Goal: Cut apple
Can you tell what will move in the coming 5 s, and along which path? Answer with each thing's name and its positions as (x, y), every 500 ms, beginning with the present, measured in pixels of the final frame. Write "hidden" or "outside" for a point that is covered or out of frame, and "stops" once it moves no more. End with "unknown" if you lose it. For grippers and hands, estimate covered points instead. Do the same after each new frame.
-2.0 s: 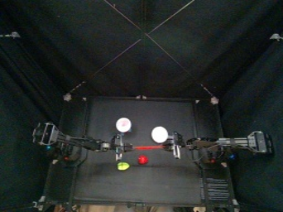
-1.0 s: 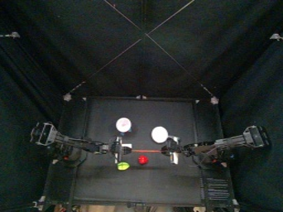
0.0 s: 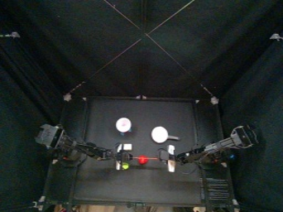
robot's left gripper: (131, 159) (131, 159) (131, 160) (131, 161) (131, 161) (131, 160) (133, 157) (134, 153) (134, 152) stops

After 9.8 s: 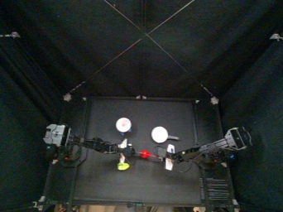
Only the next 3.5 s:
red toy apple half: (145, 156) (145, 156) (145, 156) (145, 157) (145, 157) (146, 162) (146, 168) (146, 169)

